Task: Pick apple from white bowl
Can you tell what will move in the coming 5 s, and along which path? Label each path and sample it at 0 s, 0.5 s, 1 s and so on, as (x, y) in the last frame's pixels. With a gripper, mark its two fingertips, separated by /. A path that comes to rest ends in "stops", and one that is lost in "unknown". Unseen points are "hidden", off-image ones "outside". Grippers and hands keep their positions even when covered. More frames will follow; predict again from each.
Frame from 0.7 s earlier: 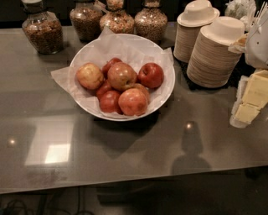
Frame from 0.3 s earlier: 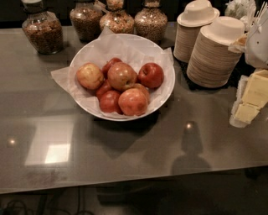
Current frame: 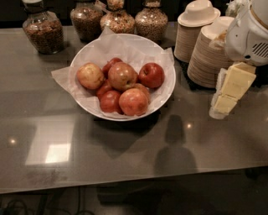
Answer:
robot gripper: (216, 115)/(211, 45) (203, 109)/(198, 41) (196, 107)/(191, 39) (173, 102)/(171, 36) (159, 98)/(158, 37) (148, 95)/(148, 40) (141, 92)/(140, 42) (134, 90)/(133, 44) (125, 90)/(124, 46) (119, 89)/(118, 52) (116, 91)/(116, 56)

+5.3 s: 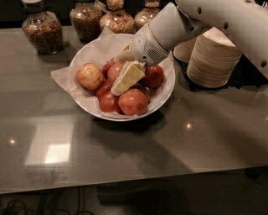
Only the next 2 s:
large red-green apple: (122, 76) (122, 76) (122, 76) (122, 74) (121, 70)
robot gripper: (115, 92)/(116, 60) (115, 90)/(117, 62) (116, 89)/(118, 63) (116, 88)/(118, 61) (115, 84)/(118, 56)

